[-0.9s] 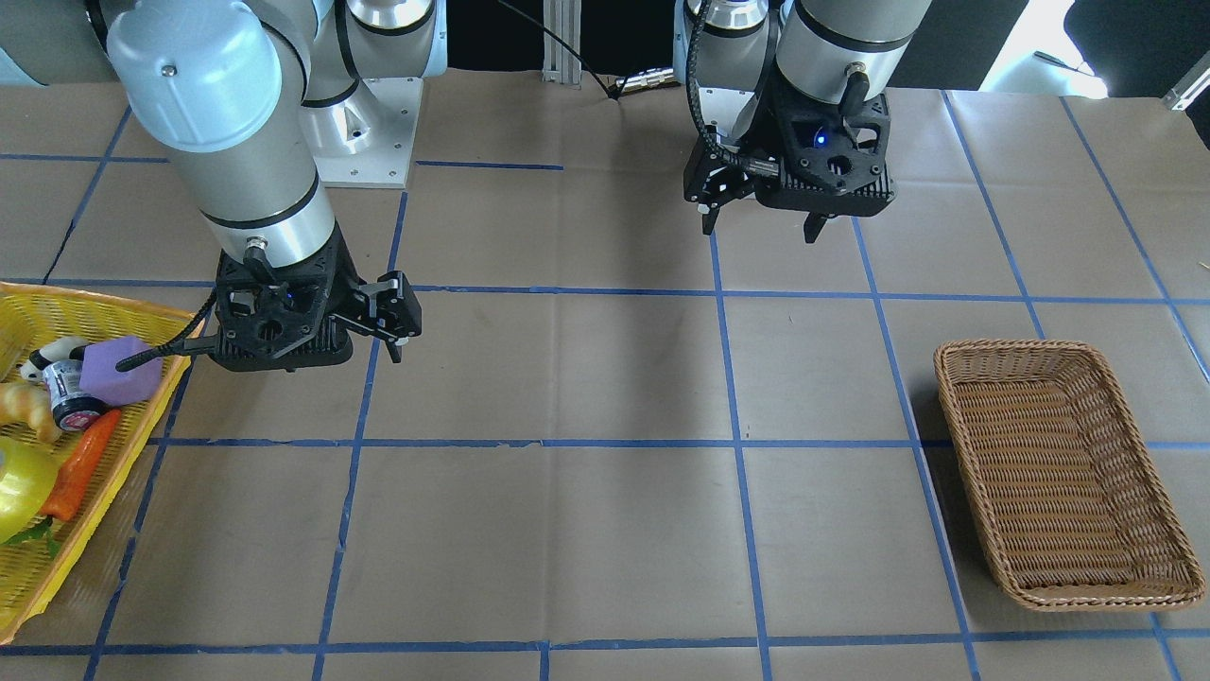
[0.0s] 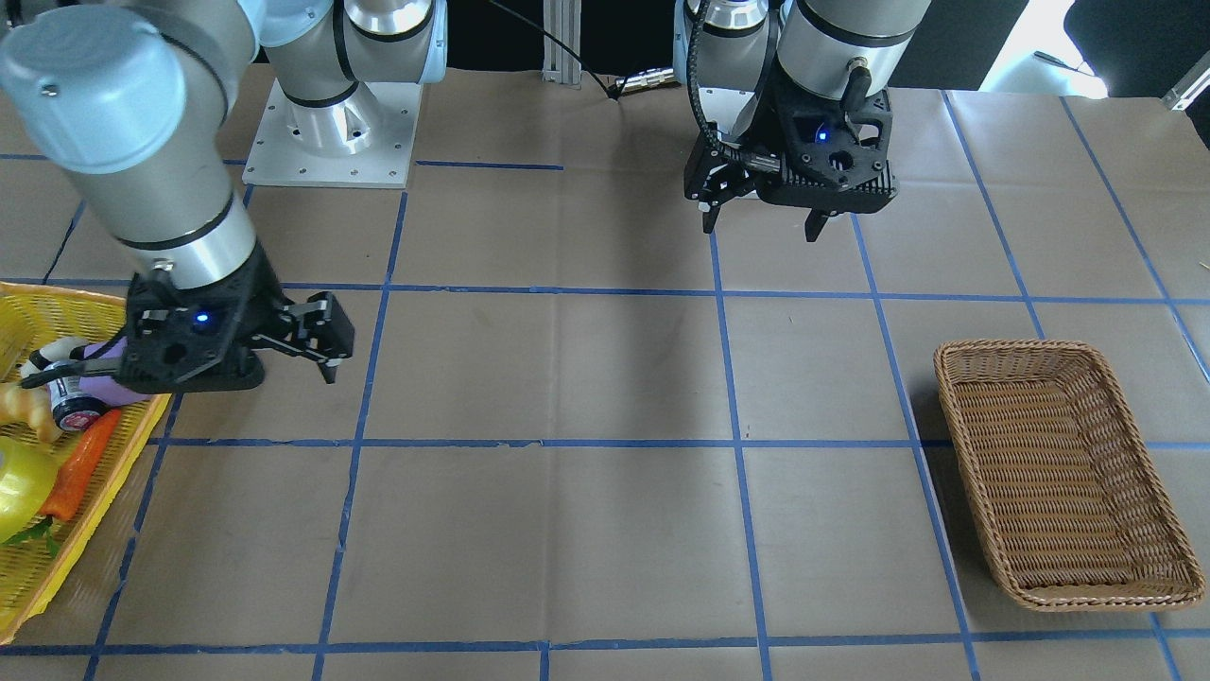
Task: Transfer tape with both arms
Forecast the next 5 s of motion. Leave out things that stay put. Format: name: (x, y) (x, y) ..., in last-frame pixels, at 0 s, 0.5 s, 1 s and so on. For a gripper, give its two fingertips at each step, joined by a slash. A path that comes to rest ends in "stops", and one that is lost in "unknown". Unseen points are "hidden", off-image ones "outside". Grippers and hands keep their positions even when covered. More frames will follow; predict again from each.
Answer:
yellow tape roll: (11, 486) (11, 486) (11, 486) (11, 486) (11, 486) (106, 459) (224, 424) (341, 393) (441, 388) (541, 384) (570, 382)
robot's left gripper: (803, 236)/(711, 228) (804, 235)/(711, 227) (806, 234)/(713, 226) (805, 234)/(713, 225) (805, 234)/(712, 225) (806, 235)/(714, 227) (837, 245)/(744, 238) (845, 264)/(755, 255) (850, 325)/(767, 312) (835, 368)/(761, 360) (748, 365)/(683, 365)
robot's right gripper: (329, 373)/(231, 377) (101, 423)/(0, 432) outside (15, 486)/outside (46, 479)/outside (17, 471)/outside (91, 428)/(72, 430) (401, 358)/(382, 359) (564, 334)/(548, 331) (601, 344)/(553, 336) (471, 363)/(387, 353)

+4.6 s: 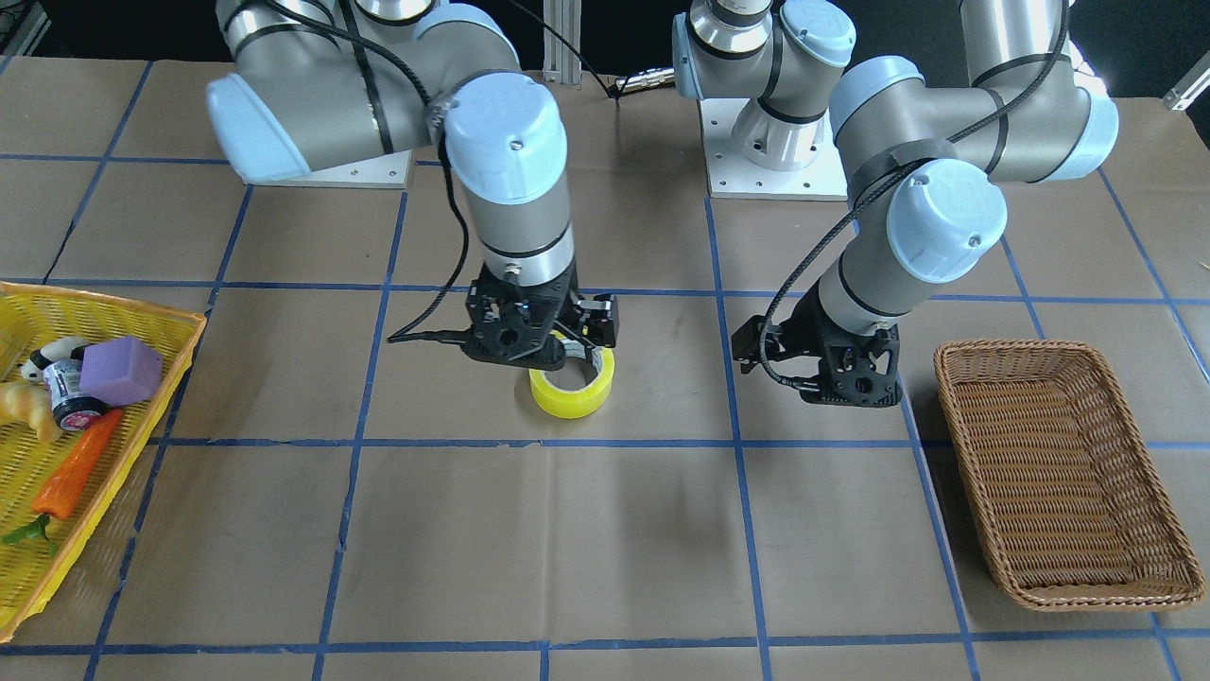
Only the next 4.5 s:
yellow tape roll: (571, 382) (570, 381) (568, 381) (567, 380) (715, 407) (862, 434) (970, 448) (1034, 459) (1039, 466) (1044, 473)
robot's left gripper: (817, 370)/(746, 365) (719, 365)/(655, 364) (641, 363)/(581, 357) (613, 369)/(590, 366) (694, 409)/(678, 408) (904, 446)/(886, 442) (1063, 468)/(1045, 461) (1102, 472)/(1062, 455) (1083, 440)/(1007, 413) (948, 338)/(862, 324)
robot's right gripper: (584, 354)/(520, 345) (432, 353)/(346, 343) (389, 342)/(302, 331) (364, 343)/(272, 332) (353, 342)/(258, 332) stops

